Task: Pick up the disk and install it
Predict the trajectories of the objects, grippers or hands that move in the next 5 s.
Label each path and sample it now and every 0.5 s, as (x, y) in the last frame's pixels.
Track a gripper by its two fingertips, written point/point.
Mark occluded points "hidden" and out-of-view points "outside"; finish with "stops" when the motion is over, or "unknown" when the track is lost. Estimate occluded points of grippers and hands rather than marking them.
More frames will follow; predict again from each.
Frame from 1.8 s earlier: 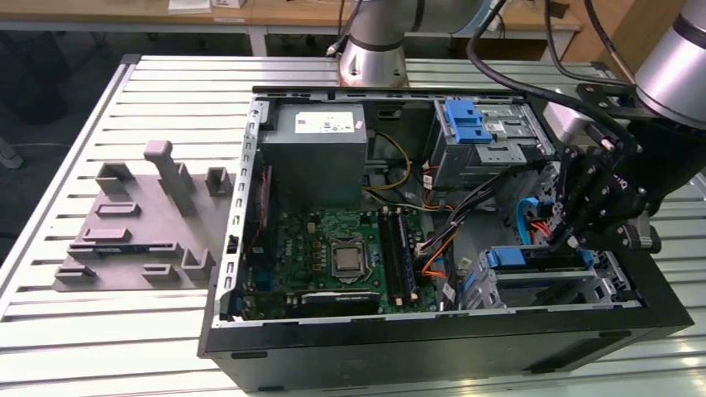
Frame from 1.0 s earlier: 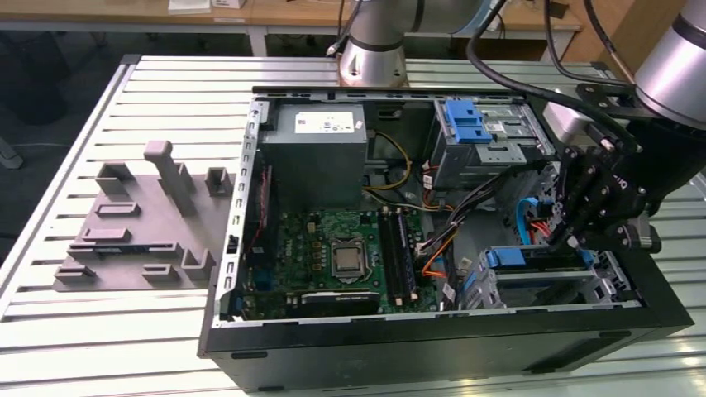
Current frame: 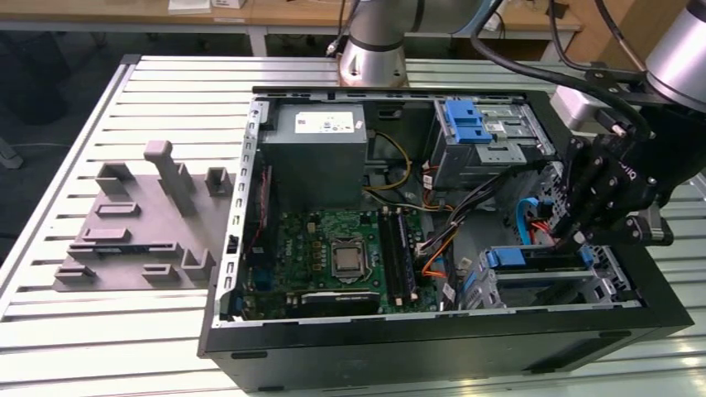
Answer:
gripper: (560, 239)/(565, 250) (563, 243)/(563, 244) (563, 243)/(563, 244) (563, 243)/(564, 243) (563, 243)/(564, 243) (560, 243)/(560, 243) (565, 238)/(565, 238) (572, 230)/(572, 230) (568, 228)/(568, 229) (559, 228)/(559, 228) (557, 224)/(557, 225)

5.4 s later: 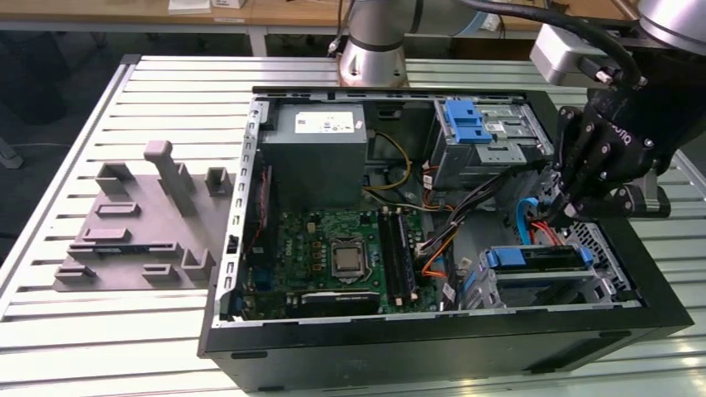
gripper: (554, 223)/(555, 224) (552, 221)/(553, 222) (550, 216)/(550, 216) (550, 209)/(551, 210) (549, 206)/(549, 206) (549, 205)/(549, 205) (546, 200)/(546, 201) (542, 198)/(545, 204) (538, 200)/(543, 211) (537, 206)/(543, 217) (537, 212)/(542, 222)

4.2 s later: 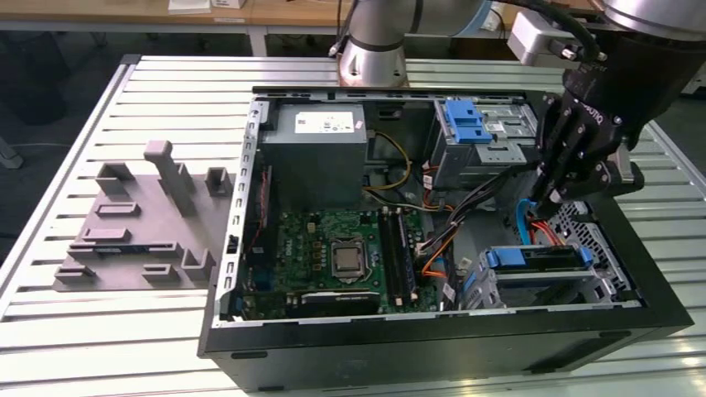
gripper: (537, 202)/(543, 213) (537, 209)/(543, 220) (536, 213)/(542, 224) (536, 218)/(539, 223) (531, 212)/(533, 216) (533, 213)/(535, 217) (534, 213)/(536, 218) (534, 215)/(536, 219) (535, 220)/(537, 225) stops

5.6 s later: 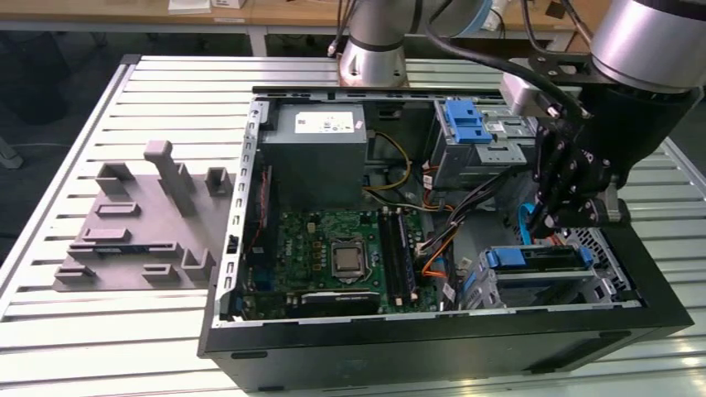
gripper: (536, 229)/(539, 234) (537, 233)/(539, 237) (537, 235)/(539, 240) (538, 240)/(540, 245) (538, 243)/(540, 248) stops

